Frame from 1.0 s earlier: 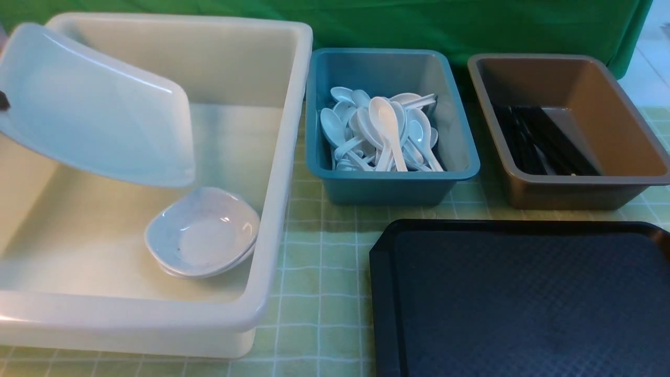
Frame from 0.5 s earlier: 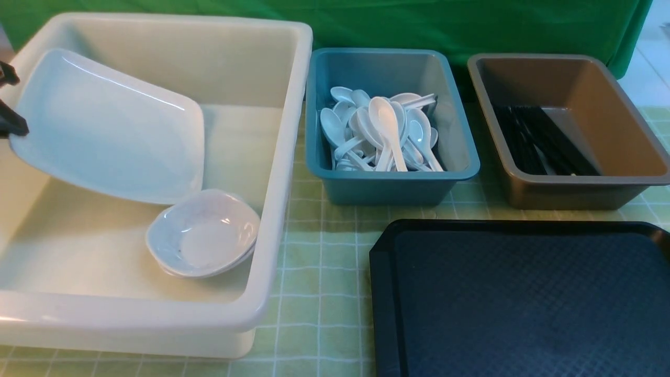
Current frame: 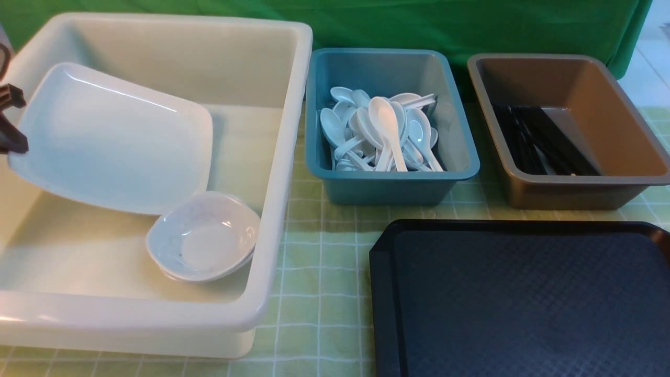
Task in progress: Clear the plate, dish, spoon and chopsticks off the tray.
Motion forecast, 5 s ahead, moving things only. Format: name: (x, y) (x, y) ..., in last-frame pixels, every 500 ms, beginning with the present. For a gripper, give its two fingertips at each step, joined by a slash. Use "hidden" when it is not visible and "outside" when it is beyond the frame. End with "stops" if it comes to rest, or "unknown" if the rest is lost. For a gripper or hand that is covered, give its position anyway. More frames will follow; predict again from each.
white rectangular plate: (112, 139) (119, 147) (125, 155) (132, 162) stops
robot's left gripper: (9, 140)/(13, 139) outside/(25, 125) (90, 140)/(90, 140) (145, 145)/(145, 145) (127, 116)/(128, 116) (127, 116)/(127, 116) (129, 115)/(129, 115) (129, 115)/(129, 115) (129, 115)/(129, 115) (129, 115)/(129, 115) (94, 68)/(95, 68)
robot's right gripper: outside outside outside outside (583, 328)/(583, 324) (560, 323)/(562, 312) (558, 328)/(563, 308) (585, 257)/(593, 242) outside outside outside

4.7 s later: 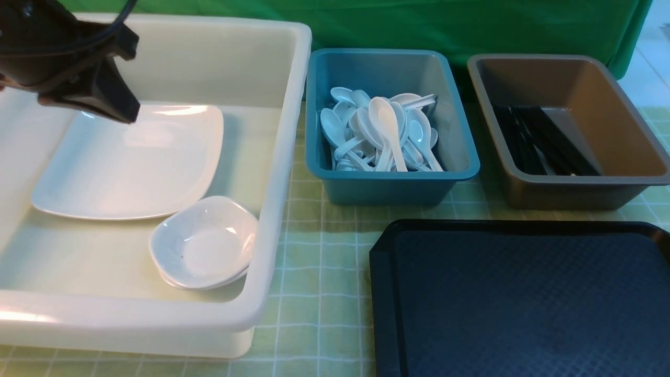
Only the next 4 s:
robot's left gripper: (122, 104)/(122, 104) (51, 29)/(51, 29) outside outside outside outside stops

